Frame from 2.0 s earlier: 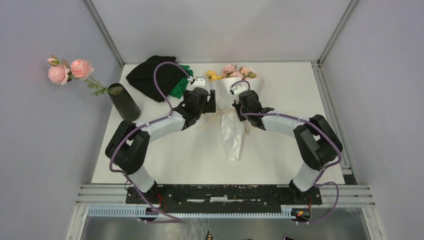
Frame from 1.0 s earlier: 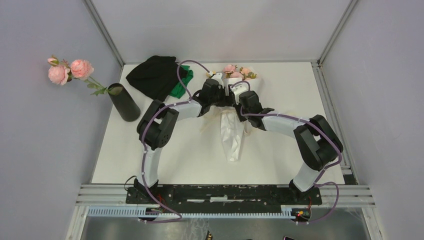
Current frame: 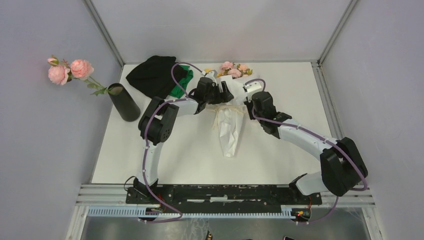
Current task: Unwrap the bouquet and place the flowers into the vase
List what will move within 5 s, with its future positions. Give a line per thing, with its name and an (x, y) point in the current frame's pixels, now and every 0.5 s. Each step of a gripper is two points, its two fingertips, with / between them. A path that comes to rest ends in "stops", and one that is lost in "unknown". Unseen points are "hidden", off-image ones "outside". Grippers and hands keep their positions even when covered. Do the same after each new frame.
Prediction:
cream ribbon: (229, 111) (246, 94) (263, 77) (274, 77) (266, 107) (266, 114) stops
robot's right gripper: (252, 107)/(252, 107) (277, 87)/(277, 87) (298, 37)/(298, 37) (317, 24)/(317, 24) (279, 96)/(291, 94) (260, 109)/(271, 105) (248, 109)/(258, 102) (244, 113)/(253, 107) (245, 118)/(253, 110) (243, 113)/(246, 104) (247, 122)/(249, 113)

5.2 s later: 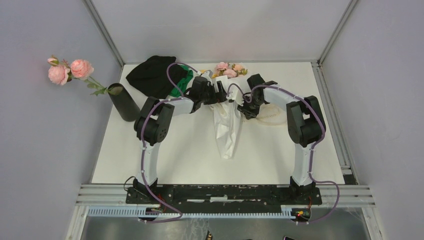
cream ribbon: (268, 115) (270, 113) (274, 108) (281, 104) (288, 107) (294, 109) stops
white wrapping paper: (229, 111) (228, 111) (228, 112) (227, 113) (227, 114) (224, 116) (220, 117) (214, 117) stops
robot's left gripper: (216, 100)/(228, 98) (215, 100)/(228, 98) (215, 101)/(227, 98) (214, 102)/(227, 100) (221, 94)/(235, 93) (231, 87)/(246, 88) (210, 120)/(226, 121) (199, 111)/(216, 109) (196, 124)/(209, 120) (216, 112)/(216, 112) (232, 113)/(235, 113)
robot's right gripper: (247, 119)/(248, 116) (250, 114)/(250, 114) (279, 83)/(279, 83) (300, 73)/(300, 73) (285, 107)/(293, 105) (257, 107)/(264, 104) (256, 105)/(263, 102) (250, 109)/(256, 105) (250, 109)/(257, 106) (252, 107)/(259, 104) (260, 96)/(269, 93)

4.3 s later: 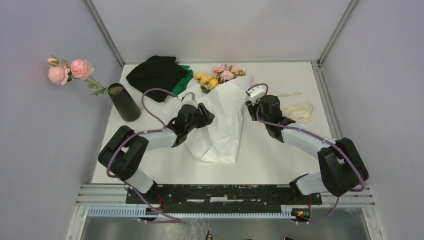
white wrapping paper: (214, 117) (214, 117) (213, 117) (212, 116) (208, 111) (209, 106) (211, 107) (212, 107) (212, 108) (213, 109) (217, 110)
peach rose stem: (233, 95) (233, 95) (233, 95) (232, 94) (229, 90) (228, 86) (228, 86) (229, 87) (230, 87) stops
yellow flower stem: (213, 97) (213, 97) (213, 97) (212, 96) (209, 92) (209, 89) (210, 89) (210, 89) (211, 90) (213, 92) (215, 92)
small pink flower stem: (225, 93) (225, 93) (225, 93) (223, 92) (220, 88) (219, 85) (220, 85) stops
robot's left gripper: (206, 118)/(214, 116) (230, 110)/(230, 110) (219, 117)/(224, 116) (215, 122)/(219, 122) (215, 111)/(218, 111) (219, 106)/(222, 106) (200, 100)/(217, 96) (200, 108)/(211, 104) (238, 97)/(250, 96) (251, 118)/(264, 119) (247, 96)/(261, 100)
robot's right gripper: (250, 109)/(257, 105) (259, 97)/(267, 94) (250, 108)/(257, 105) (236, 117)/(241, 113) (231, 112)/(237, 108) (233, 103)/(239, 100) (238, 96)/(244, 92) (239, 101)/(246, 97) (253, 93)/(262, 90) (261, 92)/(270, 88) (261, 91)/(270, 87)

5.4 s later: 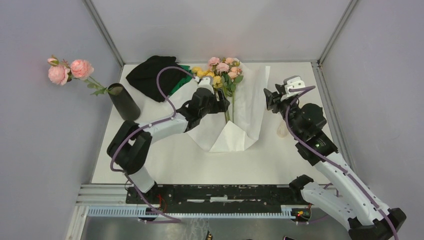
white wrapping paper: (222, 109) (226, 109) (228, 109) (232, 110) (232, 114) stops
robot's left gripper: (216, 104)/(229, 103) (224, 110)/(235, 110) (240, 133)/(250, 136) (240, 151)/(250, 156) (236, 152)/(247, 156) (230, 123)/(245, 126) (209, 112)/(223, 110) (209, 120)/(222, 118) (201, 125)/(216, 119) (197, 122)/(211, 115) (197, 122)/(211, 116)
robot's right gripper: (263, 89)/(273, 84) (258, 91)/(268, 87) (257, 94)/(267, 89) (252, 106)/(261, 102) (251, 120)/(259, 117) (249, 136)/(256, 133) (245, 146)/(252, 142) (244, 143)/(253, 138) (229, 105)/(239, 102) (229, 105)/(236, 104) (230, 107)/(235, 105)

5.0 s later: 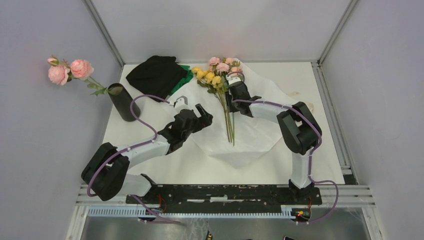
peach rose stem: (234, 89) (235, 89) (236, 83) (237, 76) (230, 73) (229, 75) (229, 76) (230, 75) (230, 75) (228, 77) (227, 79)
robot's left gripper: (197, 122)/(211, 116) (197, 123)/(211, 116) (197, 123)/(211, 117) (197, 122)/(211, 116) (207, 114)/(221, 112) (224, 94)/(235, 97) (232, 95)/(238, 97) (235, 96)/(240, 97) (238, 85)/(244, 88) (239, 90)/(244, 92) (239, 94)/(239, 94)
robot's right gripper: (230, 107)/(235, 105) (234, 103)/(235, 103) (236, 101)/(236, 101) (240, 86)/(240, 86) (235, 92)/(235, 92) (235, 98)/(235, 98) stops

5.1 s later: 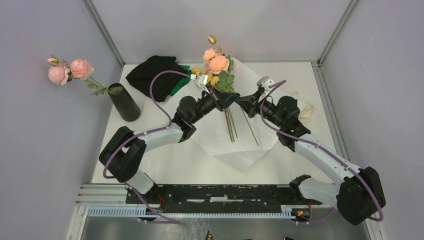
peach rose stem: (227, 79) (225, 76) (204, 59) (154, 37) (111, 30) (96, 31) (81, 32) (79, 37) (79, 42) (82, 47) (85, 49)
robot's left gripper: (239, 94)/(239, 94) (236, 92)/(236, 92) (214, 80)/(214, 80) (158, 51)/(158, 51) (118, 39)/(118, 39) (102, 41)/(102, 41) (89, 38)/(89, 38) (87, 43)/(87, 43) (94, 52)/(94, 52) (93, 55)/(93, 55) (96, 58)/(96, 58)
robot's right gripper: (236, 99)/(236, 99) (233, 102)/(240, 95) (244, 100)/(258, 91) (242, 106)/(255, 98) (238, 107)/(250, 98) (235, 111)/(247, 101) (235, 112)/(245, 102) stops

